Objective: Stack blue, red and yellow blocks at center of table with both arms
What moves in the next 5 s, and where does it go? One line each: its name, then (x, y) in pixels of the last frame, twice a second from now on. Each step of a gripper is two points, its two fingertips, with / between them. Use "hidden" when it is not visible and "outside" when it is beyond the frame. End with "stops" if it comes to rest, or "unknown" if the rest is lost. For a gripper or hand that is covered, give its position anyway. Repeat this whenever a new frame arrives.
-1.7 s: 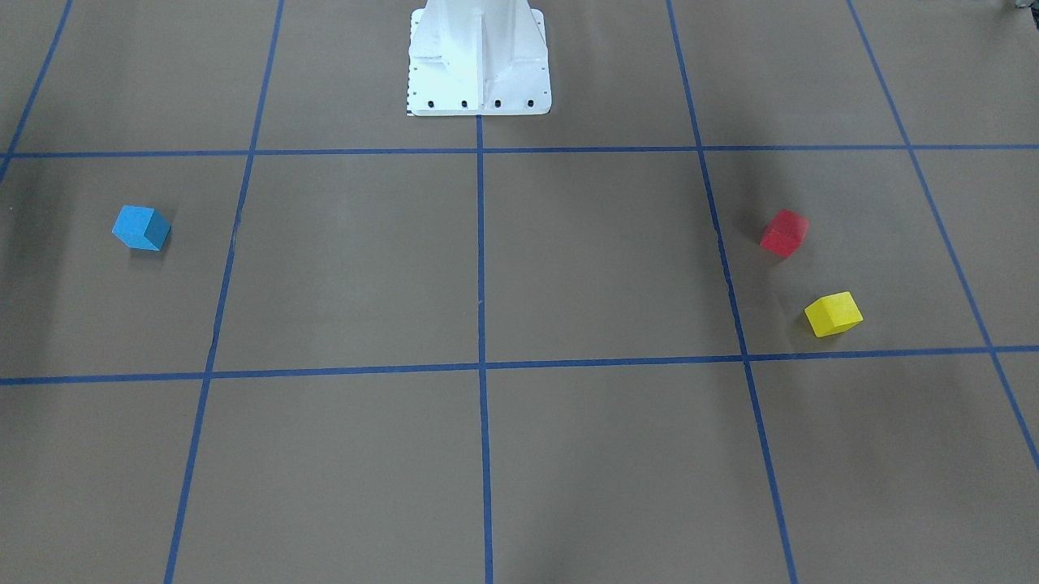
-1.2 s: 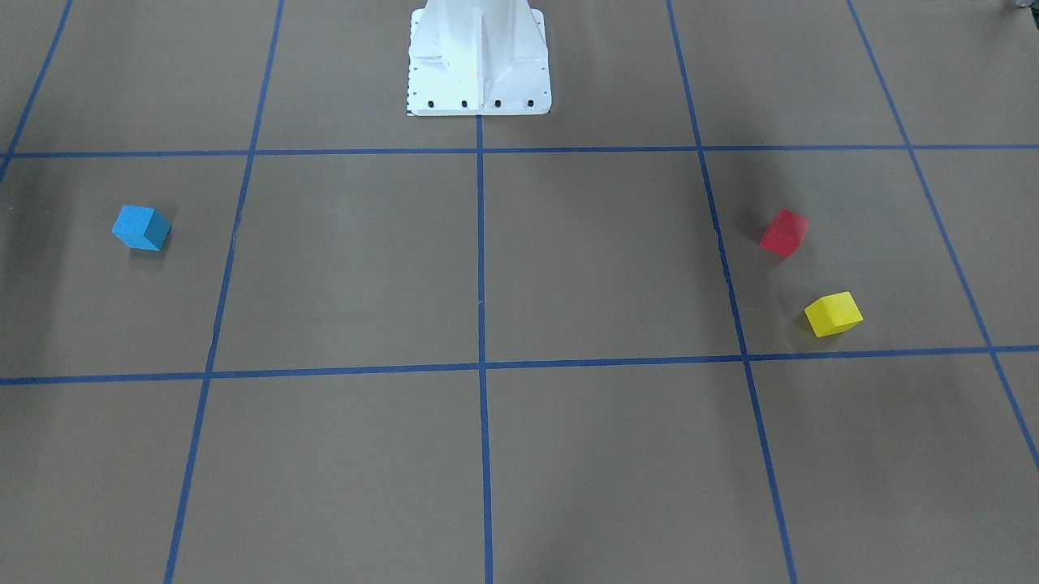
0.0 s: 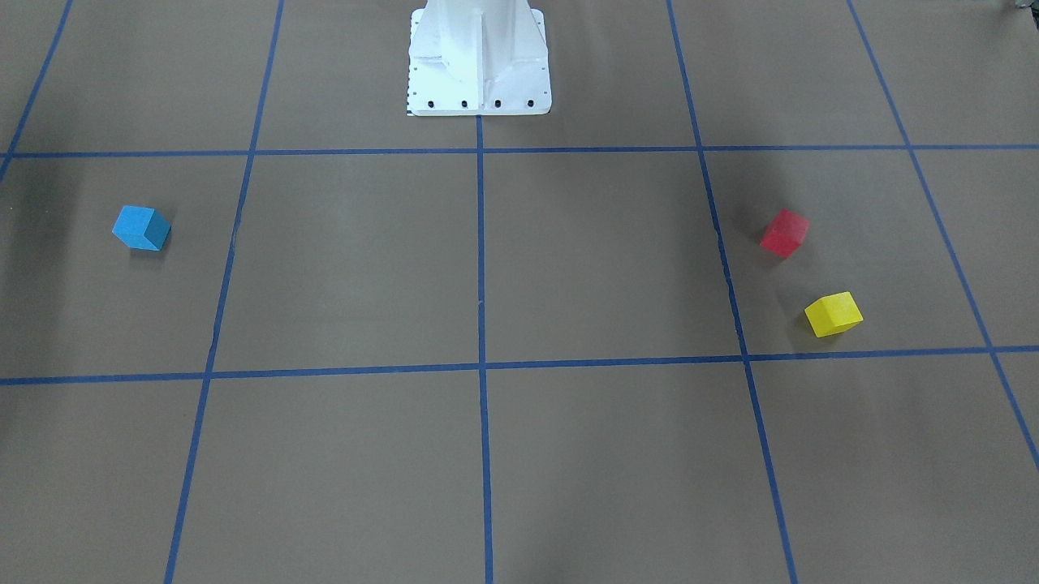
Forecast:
blue block: (141, 227) (141, 227) (141, 227) (141, 227) (141, 227) (141, 227) (141, 227) (145, 232) (221, 258) (314, 288) (406, 294)
robot's right gripper: outside (20, 260)/outside (131, 235)/(74, 241) (154, 225)/(98, 229) (148, 218)/(92, 222) (157, 217)/(100, 222) (166, 222)/(110, 226) (165, 229)/(127, 233) (180, 248)/(146, 251) (325, 284)/(285, 288) (457, 289)/(421, 293)

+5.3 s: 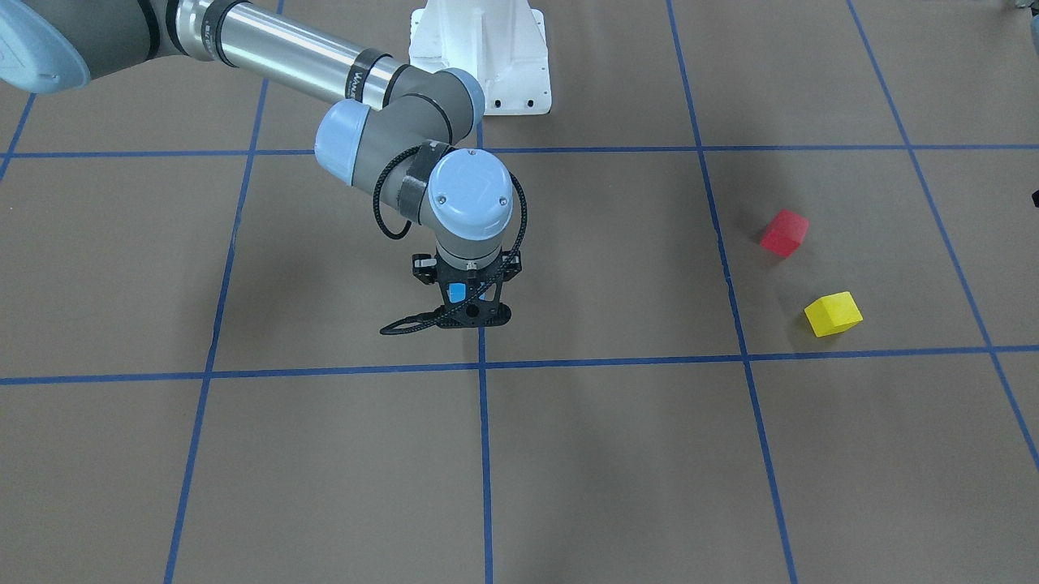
blue block: (466, 290) (477, 288) (487, 286) stops
robot's left gripper: outside outside outside outside outside/(1032, 208) (974, 202)/(910, 201) (878, 207)/(817, 204) (834, 211)/(775, 200) (828, 222)/(772, 206) (829, 231)/(774, 216) (822, 238)/(768, 222)
robot's right gripper: (483, 279)/(449, 281) (500, 281)/(466, 281) (503, 279)/(469, 279) (513, 275)/(463, 276) (497, 284)/(436, 284) (335, 316)/(266, 325) (218, 328)/(145, 344) (197, 331)/(124, 347) stops

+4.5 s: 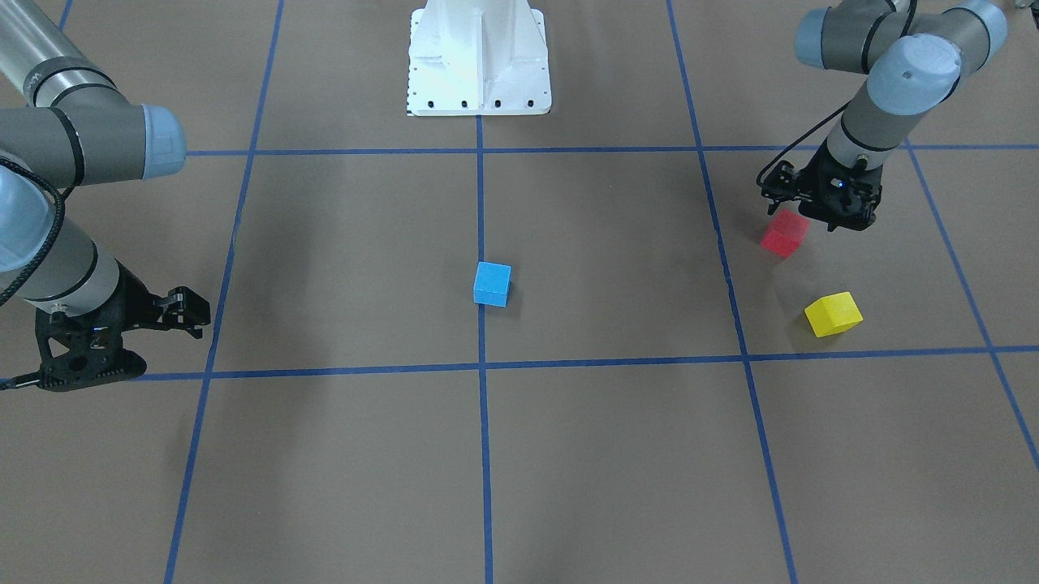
red block: (784, 232) (784, 232) (784, 232) (782, 232) (757, 232) (668, 233) (579, 235) (518, 239) (508, 249) (499, 260) (493, 267)
robot's left gripper: (829, 231)/(773, 216) (822, 238)/(768, 223) (816, 239)/(763, 224) (811, 239)/(762, 224) (788, 227)/(759, 217) (746, 205)/(714, 197) (625, 210)/(589, 207) (519, 252)/(483, 249) (508, 257)/(474, 252) (508, 261)/(474, 256) (510, 266)/(476, 261)
robot's right gripper: (198, 332)/(125, 347) (198, 332)/(125, 347) (198, 331)/(125, 346) (198, 331)/(125, 346) (193, 332)/(119, 347) (177, 337)/(102, 351) (162, 338)/(87, 352) stops

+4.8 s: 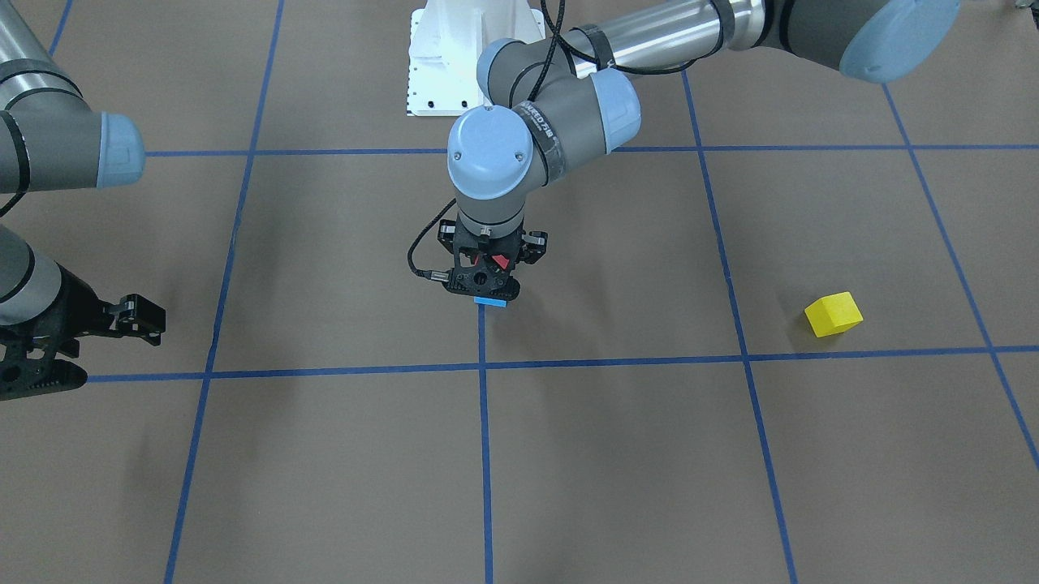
robot's left gripper: (510, 264)/(476, 260) (510, 267)/(476, 262) (511, 270)/(477, 265) (509, 273)/(475, 268) (526, 275)/(468, 267) (553, 257)/(490, 247) (771, 247)/(701, 235) (908, 269)/(841, 269) (905, 307)/(847, 313) (863, 307)/(807, 314) (864, 306)/(807, 308)

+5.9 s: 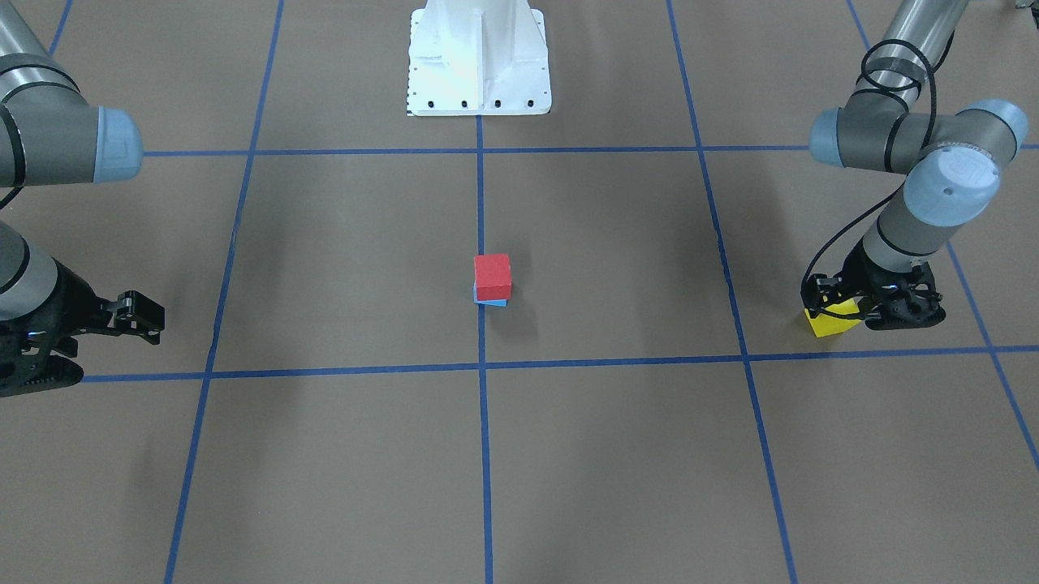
yellow block: (833, 313) (774, 295) (693, 269) (614, 245) (571, 250) (527, 255) (490, 259) stops
robot's left gripper: (861, 312)/(813, 315) (862, 310)/(829, 313) (828, 284)/(787, 289) (629, 235)/(589, 239) (505, 241)/(466, 243) (499, 257)/(462, 259) (510, 260)/(473, 262) (507, 256)/(470, 257) (507, 253)/(471, 255) (509, 253)/(473, 254) (524, 247)/(461, 250)
robot's right gripper: (155, 338)/(79, 351) (156, 336)/(80, 350) (153, 336)/(75, 350) (150, 337)/(72, 351) (144, 339)/(65, 352) (140, 339)/(62, 352) (140, 339)/(61, 352) (137, 339)/(58, 352) stops

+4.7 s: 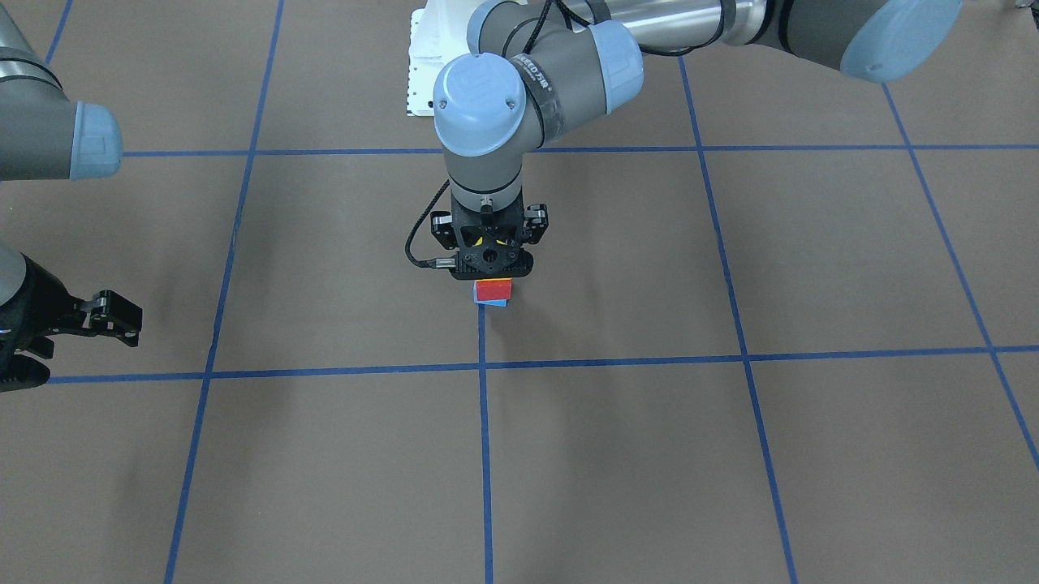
robot's left gripper: (512, 252)/(473, 254) (523, 246)/(460, 248) (613, 217)/(548, 212) (903, 234)/(827, 226) outside outside outside stops
robot's right gripper: (132, 340)/(54, 353) (130, 341)/(50, 353) (110, 338)/(30, 349) (66, 348)/outside outside outside outside outside outside stops

